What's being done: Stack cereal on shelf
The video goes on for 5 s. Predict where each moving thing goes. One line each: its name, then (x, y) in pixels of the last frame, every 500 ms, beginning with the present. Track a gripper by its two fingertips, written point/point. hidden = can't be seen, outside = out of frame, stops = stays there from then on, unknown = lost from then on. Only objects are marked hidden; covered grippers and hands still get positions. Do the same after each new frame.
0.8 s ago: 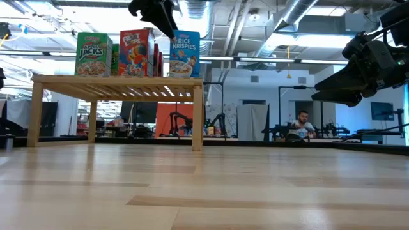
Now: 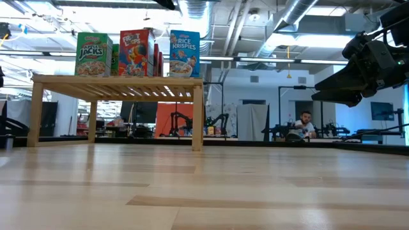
robot's left gripper: (173, 9)/(166, 6) (179, 28)/(174, 25) (178, 37)/(174, 37) (174, 41)/(170, 41) (159, 18)/(156, 11) outside (89, 1)/outside (86, 41)/(53, 21) (89, 55)/(60, 42) stops
robot's right gripper: (314, 88)/(311, 99) (314, 88)/(311, 99) (314, 88)/(311, 99) (314, 88)/(311, 99) (314, 88)/(311, 99) (314, 88)/(311, 99) (314, 88)/(311, 99) (314, 88)/(311, 99) (314, 88)/(311, 99) (314, 88)/(311, 99) (316, 64)/(311, 80)

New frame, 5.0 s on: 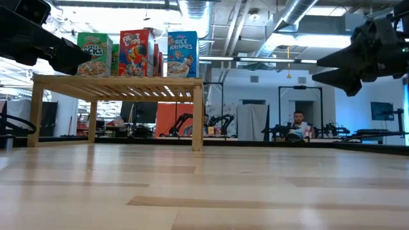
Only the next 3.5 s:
robot's right gripper: (316, 64)/(311, 80) (318, 53)/(313, 71) (319, 49)/(313, 68) stops

